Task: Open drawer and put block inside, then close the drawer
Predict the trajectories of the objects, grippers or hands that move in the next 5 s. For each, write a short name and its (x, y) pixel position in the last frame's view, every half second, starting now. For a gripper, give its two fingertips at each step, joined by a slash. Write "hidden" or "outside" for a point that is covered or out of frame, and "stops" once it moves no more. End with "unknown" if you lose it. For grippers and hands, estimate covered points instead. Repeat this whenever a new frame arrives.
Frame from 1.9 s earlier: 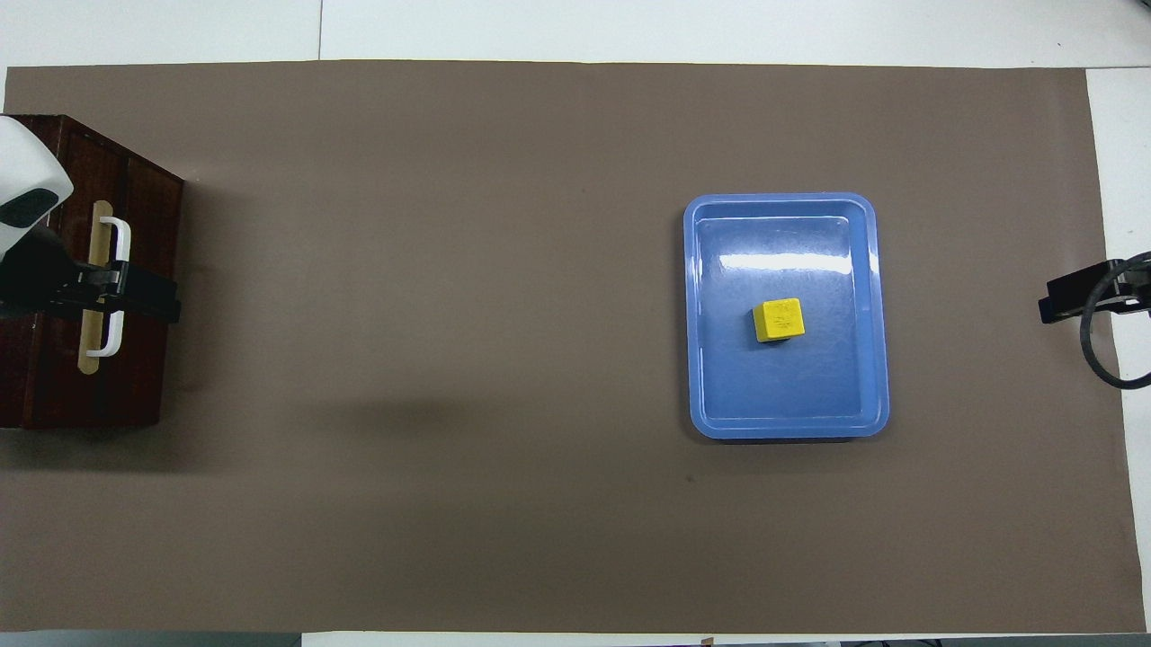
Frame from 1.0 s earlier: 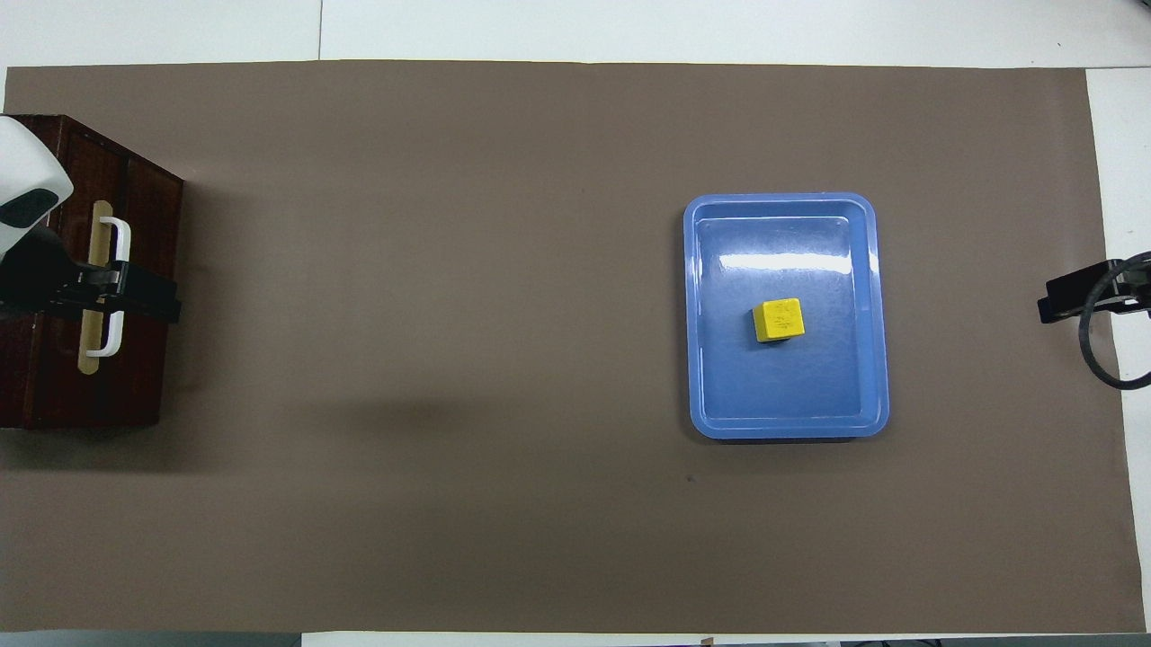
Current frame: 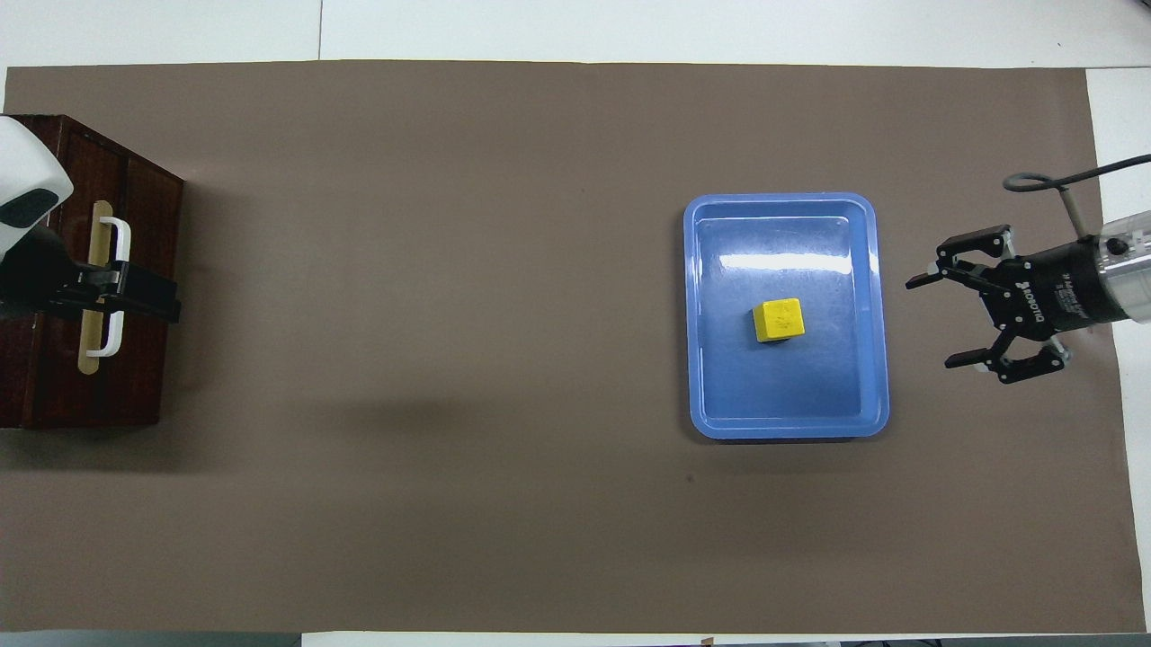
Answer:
yellow block: (779, 320) (779, 320) (779, 320) (779, 320) (779, 320) (779, 318) (803, 291) (839, 267) (858, 266) stops
wooden drawer with white handle: (40, 279) (40, 279) (40, 279) (40, 279) (40, 279) (40, 279) (40, 279) (40, 279) (54, 278) (84, 276) (108, 275)
robot's left gripper: (173, 311)/(80, 309) (173, 311)/(80, 309) (173, 311)/(80, 309) (173, 311)/(80, 309) (176, 282)/(83, 280) (182, 271)/(92, 259) (181, 271)/(97, 258) (190, 280)/(110, 268) (208, 283)/(129, 268) (265, 282)/(189, 263) (289, 285)/(215, 262)
robot's right gripper: (921, 355)/(892, 283) (850, 359)/(835, 292) (815, 348)/(803, 284) (797, 345)/(784, 282) (795, 345)/(782, 284) (787, 333)/(780, 296) (806, 295)/(797, 255) (866, 287)/(852, 236) stops

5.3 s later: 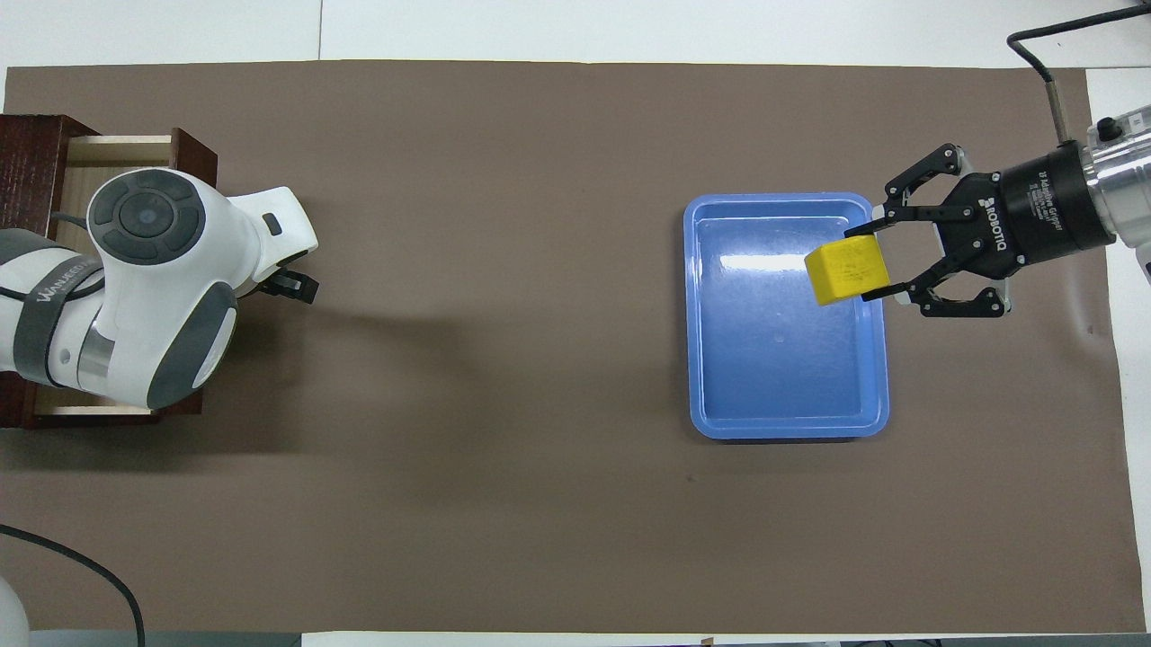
yellow block: (847, 270) (847, 270) (756, 257) (631, 270) (526, 283) (514, 279) (509, 275) stops
robot's left gripper: (294, 286)/(221, 263) (296, 265)/(214, 246) (360, 237)/(274, 260) (398, 205)/(363, 286) (422, 203)/(414, 288) (461, 216)/(457, 298) (478, 225)/(475, 306) (485, 231)/(482, 311) (487, 235)/(485, 311) (494, 246)/(495, 293) (494, 246)/(493, 293)
robot's right gripper: (864, 292)/(848, 238) (863, 292)/(847, 239) (766, 281)/(755, 227) (590, 286)/(586, 236) (528, 307)/(526, 262) (520, 303)/(519, 256) (518, 299)/(517, 251) stops

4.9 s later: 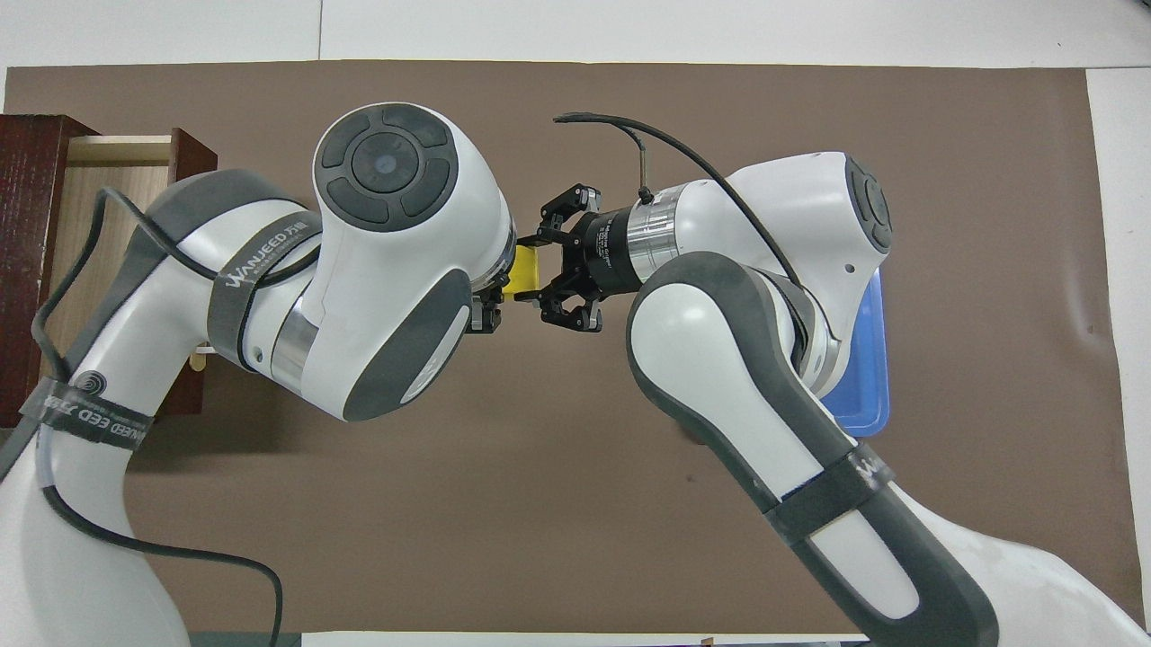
yellow block: (513, 270) (506, 270) (462, 258) (301, 218) (139, 209) (103, 214) (115, 233) (139, 266) (133, 267) hidden hidden
robot's left gripper: (494, 246)/(494, 293) (492, 246)/(489, 292) (450, 231)/(443, 276) (278, 186)/(268, 233) (109, 176)/(102, 224) (77, 183)/(70, 230) (121, 220)/(114, 262) (126, 228)/(115, 289) (171, 195)/(152, 276) (236, 247)/(214, 320) (195, 244)/(178, 316)
robot's right gripper: (521, 294)/(520, 247) (519, 313)/(519, 236) (605, 266)/(610, 184) (820, 248)/(801, 159) (1015, 286)/(936, 242) (1135, 310)/(1030, 316) (1132, 287)/(1030, 295) (1118, 294)/(1020, 302) stops

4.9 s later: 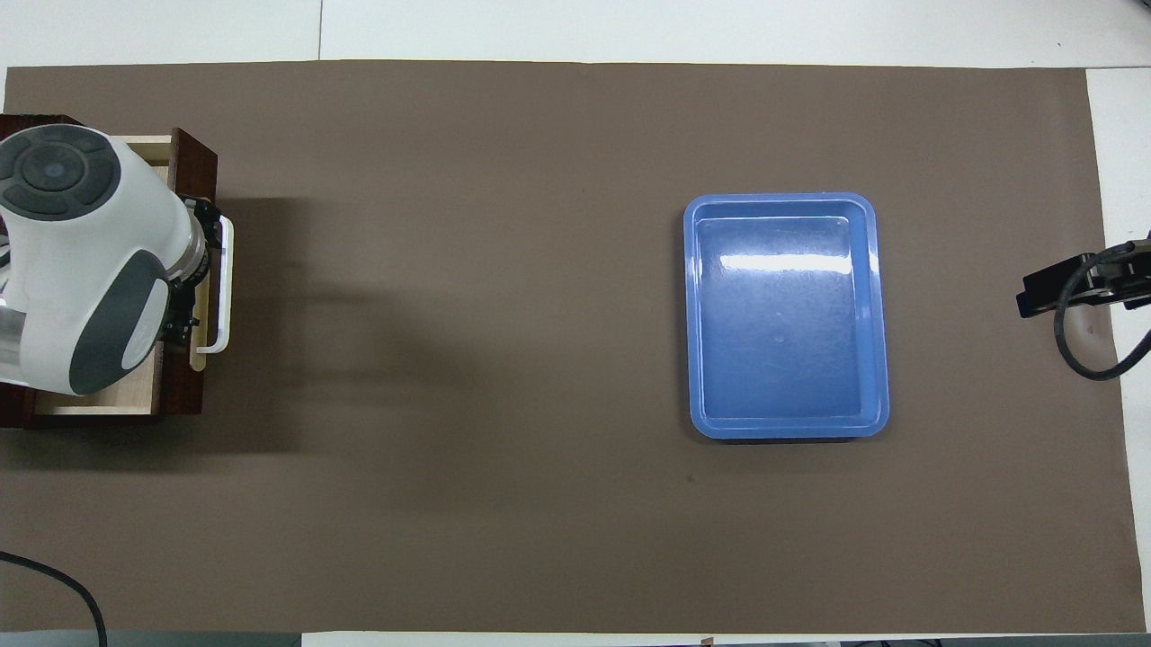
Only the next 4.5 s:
wooden drawer with white handle: (122, 275) (91, 277) (55, 279) (45, 279) stops
robot's left gripper: (211, 245)/(191, 317) (166, 238)/(150, 309) (115, 235)/(98, 307) (101, 236)/(83, 308) (92, 228)/(71, 301) (152, 174)/(125, 255) (229, 204)/(154, 261) (173, 264)/(74, 279) (147, 283)/(52, 294) (172, 288)/(76, 297)

